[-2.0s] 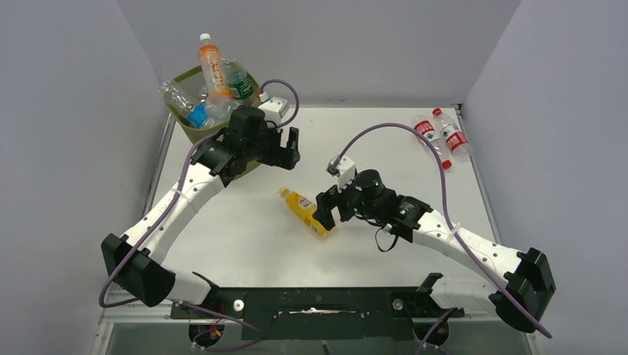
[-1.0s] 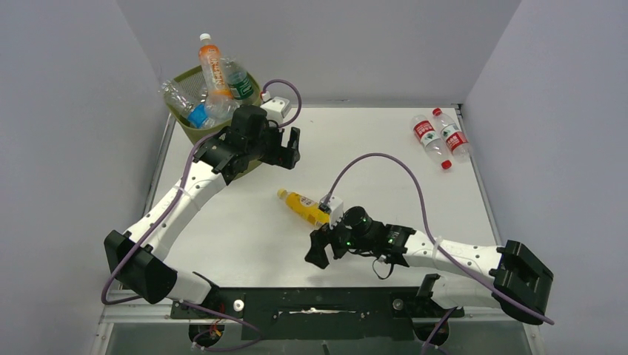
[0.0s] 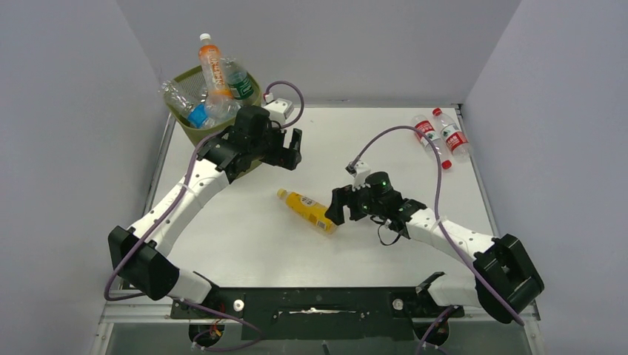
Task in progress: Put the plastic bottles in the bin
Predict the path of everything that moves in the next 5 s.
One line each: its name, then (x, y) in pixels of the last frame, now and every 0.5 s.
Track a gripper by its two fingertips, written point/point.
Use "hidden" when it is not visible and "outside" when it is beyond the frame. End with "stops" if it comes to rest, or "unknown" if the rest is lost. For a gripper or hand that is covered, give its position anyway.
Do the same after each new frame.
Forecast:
yellow juice bottle: (307, 212) (307, 212) (307, 212) (307, 208) (303, 208) (299, 210) (294, 210) (291, 210) (291, 211) (292, 207) (295, 205)
robot's left gripper: (274, 149)/(300, 158) (275, 151)/(300, 160) (274, 153)/(299, 163) (274, 154)/(299, 164) (283, 165)/(308, 174) (277, 185)/(304, 189) (270, 198)/(296, 194) (268, 228)/(293, 219) (266, 220)/(290, 209) (268, 205)/(292, 193) (271, 202)/(295, 192)
robot's right gripper: (326, 214)/(347, 205) (302, 254)/(316, 238) (303, 247)/(319, 235) (312, 228)/(329, 219) (322, 216)/(342, 208) (331, 219)/(352, 214) (314, 222)/(330, 215) (306, 237)/(321, 228) (311, 239)/(327, 229) (316, 237)/(333, 227) (318, 238)/(335, 228)

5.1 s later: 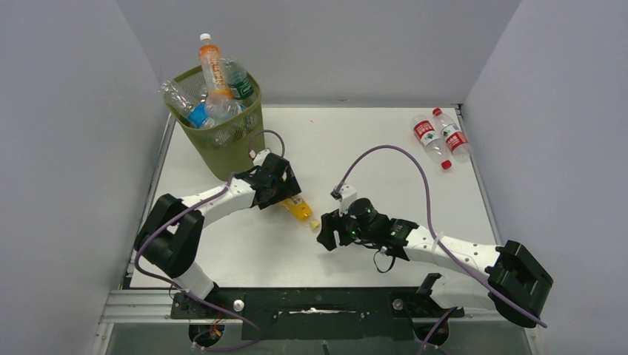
yellow juice bottle: (295, 205) (296, 202) (293, 194) (275, 132) (254, 91) (235, 76) (225, 70) (226, 79) (227, 86) (228, 94) (227, 92)
robot's left gripper: (272, 201)/(296, 191) (274, 196)/(297, 187) (285, 188)/(293, 185) (270, 126)/(284, 123) (200, 36)/(219, 33) (208, 57)/(224, 55) (212, 68)/(229, 66) (209, 77)/(234, 73) (198, 72)/(226, 68) (199, 76)/(226, 71) (194, 66)/(224, 60)

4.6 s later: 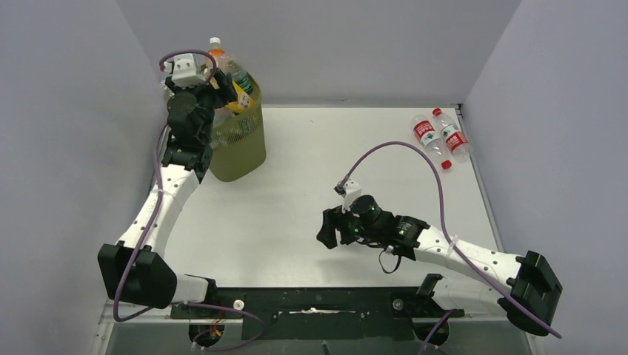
clear bottle with red label: (431, 140) (431, 140) (431, 140) (431, 140) (431, 140) (431, 140) (431, 140) (430, 140) (429, 141) (424, 144) (410, 154)
robot's left gripper: (200, 77)/(227, 73) (190, 59)/(221, 52) (191, 47)/(223, 41) (219, 44)/(248, 41) (274, 100)/(299, 99) (291, 129)/(313, 130) (293, 130)/(315, 131) stops
robot's right gripper: (318, 236)/(336, 228) (316, 239)/(335, 230) (313, 240)/(336, 229) (323, 221)/(348, 215) (398, 149)/(424, 156) (413, 139)/(437, 144) (427, 128)/(451, 132) (421, 132)/(444, 137) (418, 131)/(441, 136) (415, 140)/(436, 145) (404, 154)/(418, 156)

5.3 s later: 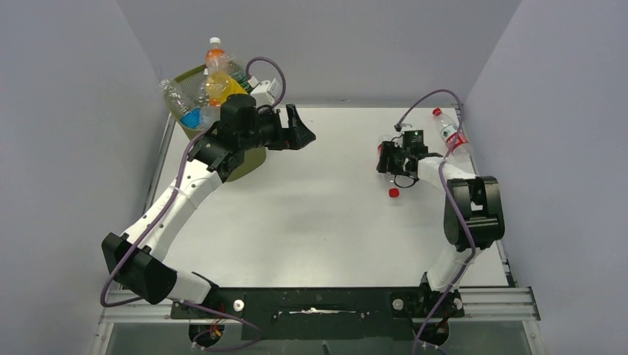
clear bottle with red label: (390, 166) (344, 183) (341, 189) (341, 190) (340, 191) (337, 189) (333, 188) (330, 188) (330, 188) (330, 188) (325, 184)
robot's left gripper: (292, 135)/(314, 136) (282, 147)/(306, 146) (285, 147)/(309, 142) (289, 153)/(311, 147) (294, 156)/(313, 149) (304, 153)/(320, 145) (314, 161)/(332, 155) (322, 160)/(336, 155) stops
robot's right gripper: (380, 168)/(395, 169) (332, 199)/(346, 195) (330, 198)/(344, 194) (330, 199)/(344, 195) (329, 197)/(342, 193) (326, 197)/(338, 193) (320, 194)/(332, 190) (317, 196)/(329, 190) stops

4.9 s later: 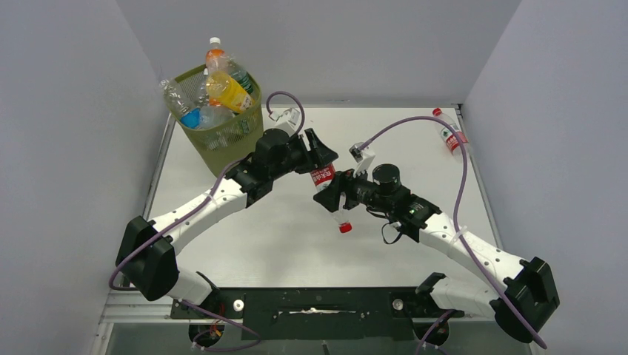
clear bottle with red label: (329, 188) (314, 171) (235, 97) (175, 62) (173, 59) (179, 51) (187, 55) (196, 65) hidden hidden hidden
robot's left gripper: (321, 158)/(336, 154) (309, 151)/(326, 148) (196, 56)/(218, 48) (101, 15)/outside (121, 12)/(148, 4) (133, 11)/(158, 6) (158, 17)/(183, 15) (167, 23)/(191, 23) (169, 34)/(192, 34) (169, 42)/(194, 42) (169, 44)/(200, 44)
robot's right gripper: (315, 196)/(331, 189) (316, 197)/(338, 188) (329, 188)/(352, 177) (321, 192)/(344, 183) (320, 192)/(344, 183) (317, 194)/(341, 186) (319, 198)/(342, 189) stops

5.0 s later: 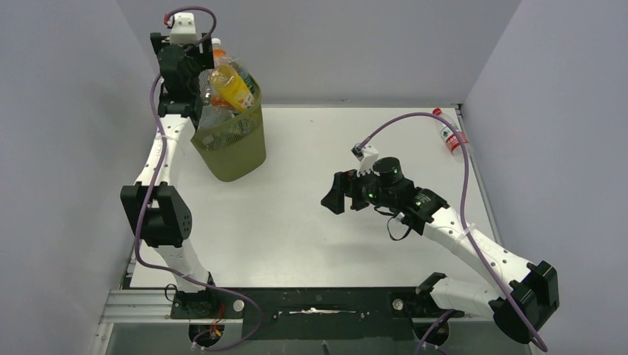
clear bottle with red label: (452, 136) (452, 136) (452, 136) (452, 136) (452, 136) (452, 136) (452, 136) (452, 136) (451, 136) (445, 133) (417, 130)
robot's left gripper: (169, 44)/(200, 44) (161, 24)/(196, 22) outside (202, 12)/(236, 11) (290, 54)/(320, 60) (309, 111)/(335, 115) (326, 128)/(351, 134) (338, 135)/(363, 143) (347, 133)/(373, 142) (343, 132)/(370, 142) (340, 141)/(367, 151)
robot's right gripper: (322, 201)/(345, 193) (322, 201)/(345, 193) (323, 207)/(346, 200) (327, 210)/(348, 203) (346, 197)/(370, 195) (405, 139)/(433, 145) (431, 124)/(459, 127) (441, 133)/(469, 136) (442, 141)/(468, 146) (430, 144)/(454, 149) (398, 141)/(416, 144)

